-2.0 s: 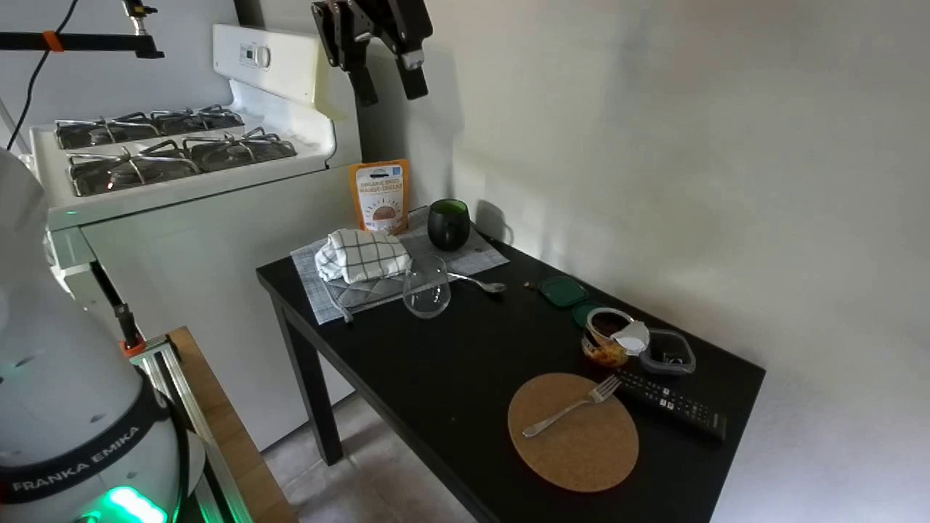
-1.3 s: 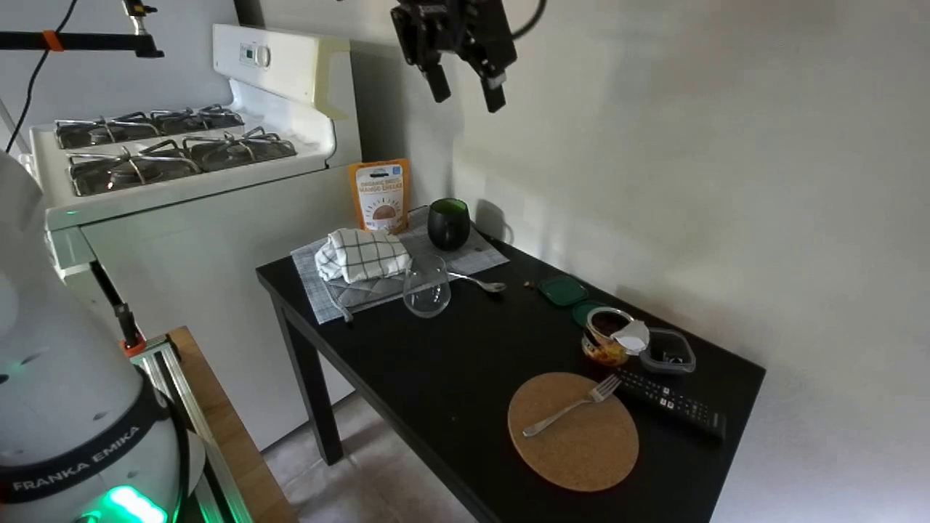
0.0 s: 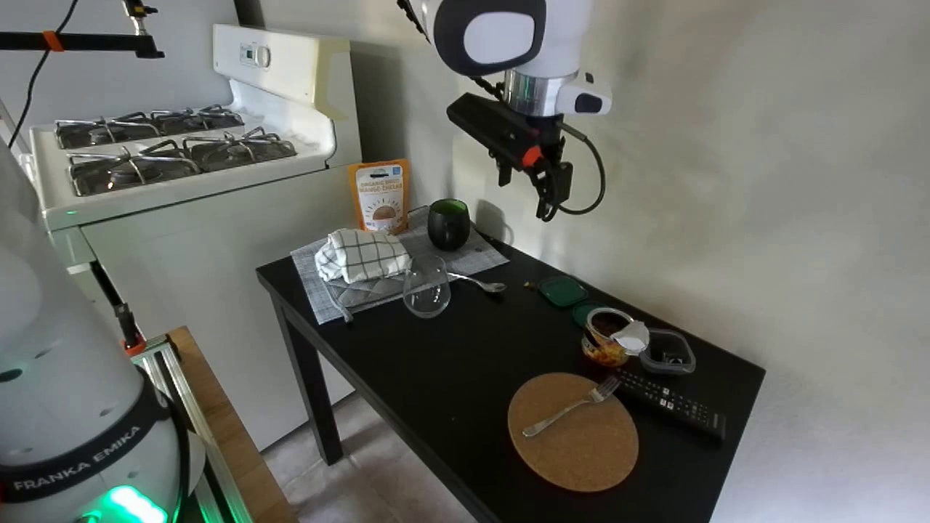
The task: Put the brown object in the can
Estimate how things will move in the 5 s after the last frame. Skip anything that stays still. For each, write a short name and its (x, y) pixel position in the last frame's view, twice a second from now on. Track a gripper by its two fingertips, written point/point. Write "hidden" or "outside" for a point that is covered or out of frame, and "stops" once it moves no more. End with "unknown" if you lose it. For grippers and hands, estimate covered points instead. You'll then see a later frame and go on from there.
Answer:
gripper: (541, 215)/(505, 187) (522, 267)/(494, 240) (523, 271)/(495, 244) (535, 273)/(510, 248) (534, 280)/(513, 256) (536, 281)/(519, 257) (536, 280)/(527, 255) (536, 288)/(531, 265) (539, 290)/(536, 274) (538, 283)/(538, 278) (535, 284)/(532, 268)

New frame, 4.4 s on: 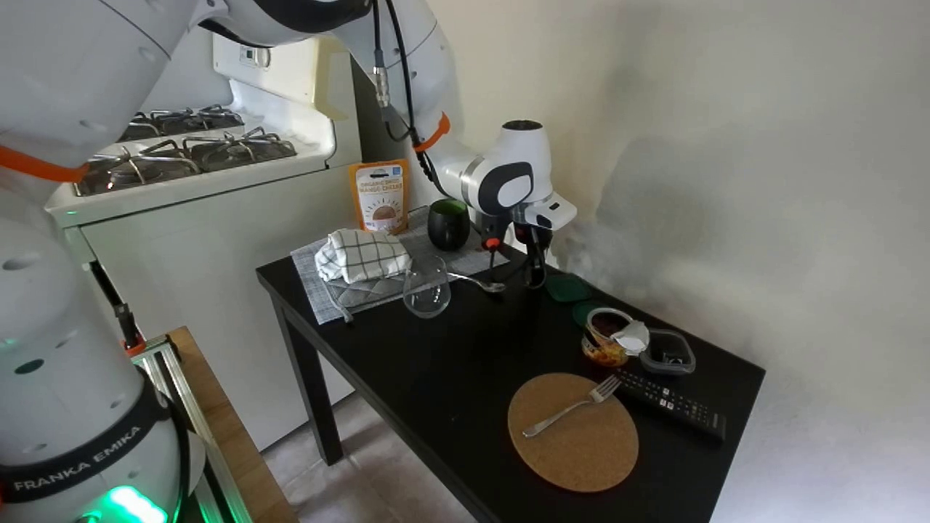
small brown object: (533, 285) (533, 283) (533, 282) (532, 280) (533, 280) (569, 287) (613, 293) (615, 296) (626, 305) (629, 305) hidden
gripper: (539, 283)/(538, 278) (537, 283)/(534, 270) (534, 284)/(532, 273) (532, 279)/(531, 276) (527, 280)/(526, 277) (567, 289)/(567, 285) (622, 297)/(622, 292) (617, 295)/(618, 291) (625, 306)/(626, 302) (636, 303)/(637, 298) (625, 296)/(625, 292)

